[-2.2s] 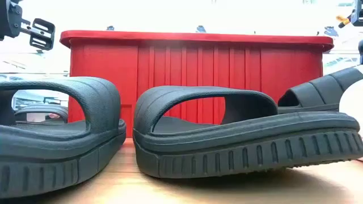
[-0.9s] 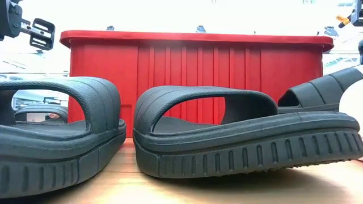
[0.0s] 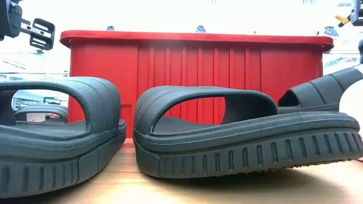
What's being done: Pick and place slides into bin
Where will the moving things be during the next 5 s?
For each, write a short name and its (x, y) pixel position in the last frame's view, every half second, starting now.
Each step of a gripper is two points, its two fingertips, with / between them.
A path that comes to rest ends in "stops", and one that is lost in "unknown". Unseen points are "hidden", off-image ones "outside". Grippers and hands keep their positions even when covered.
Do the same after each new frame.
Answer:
left gripper: (0, 40)/(2, 40) (0, 40)/(2, 40) (0, 40)/(2, 40) (0, 40)/(2, 40) (0, 42)/(1, 42) (7, 27)/(10, 27) outside outside outside outside outside

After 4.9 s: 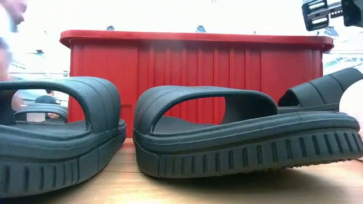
black slide sandal: (329, 107) (329, 107) (329, 107) (329, 107) (328, 105) (323, 90) (317, 74) (311, 53) (298, 19) hidden hidden
right gripper: outside (346, 55)/(362, 56) (322, 61)/(351, 63) (321, 70)/(352, 72) (326, 83)/(355, 83) (322, 71)/(346, 71) (318, 60)/(337, 60) (313, 41)/(327, 41) outside outside outside

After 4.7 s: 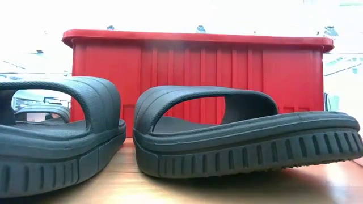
right gripper: outside outside outside outside (217, 70)/(225, 71) (216, 85)/(223, 86) (216, 98)/(223, 99) (213, 101)/(226, 102) (210, 101)/(229, 102) outside outside

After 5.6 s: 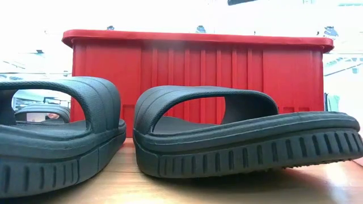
black slide sandal: (243, 135) (243, 135) (243, 135) (243, 135) (243, 135) (244, 135) (246, 136) (248, 138) (240, 113) (227, 69) hidden
left gripper: outside outside outside outside (142, 68)/(150, 65) (144, 82)/(154, 74) (147, 96)/(158, 83) (152, 104)/(164, 91) (158, 79)/(173, 66) (159, 41)/(180, 24) outside

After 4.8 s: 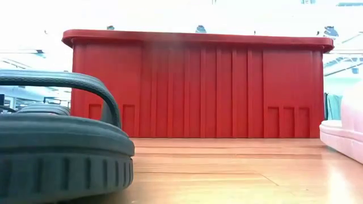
black slide sandal: hidden hidden hidden hidden (162, 0) (165, 0) (167, 0) (169, 0) (173, 1) (177, 1) (179, 2)

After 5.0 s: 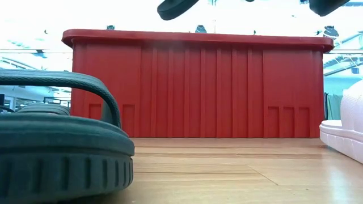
black slide sandal: (179, 2) (183, 5) (204, 12) (230, 20) (243, 35) hidden hidden hidden hidden hidden hidden
right gripper: outside outside outside (222, 3)/(231, 3) (236, 30)/(244, 31) (235, 60)/(242, 62) (229, 66)/(237, 67) (231, 67)/(239, 69) (237, 70)/(248, 72) (241, 74)/(258, 76) (242, 76)/(261, 78)

